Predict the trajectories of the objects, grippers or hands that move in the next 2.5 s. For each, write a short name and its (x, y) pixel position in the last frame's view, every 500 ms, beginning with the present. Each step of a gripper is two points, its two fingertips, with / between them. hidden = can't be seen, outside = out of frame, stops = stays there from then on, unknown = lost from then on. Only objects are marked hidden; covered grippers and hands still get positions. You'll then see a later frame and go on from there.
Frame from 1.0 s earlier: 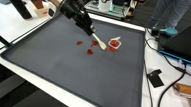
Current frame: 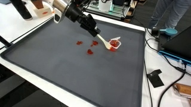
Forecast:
cream plastic spoon: (104, 42) (108, 41) (111, 40) (110, 35) (108, 31) (104, 29)
gripper: (98, 34)/(100, 33) (102, 34)/(104, 33) (104, 32)/(106, 31) (104, 27)/(107, 27) (103, 21)/(106, 21) (99, 17)/(103, 17)

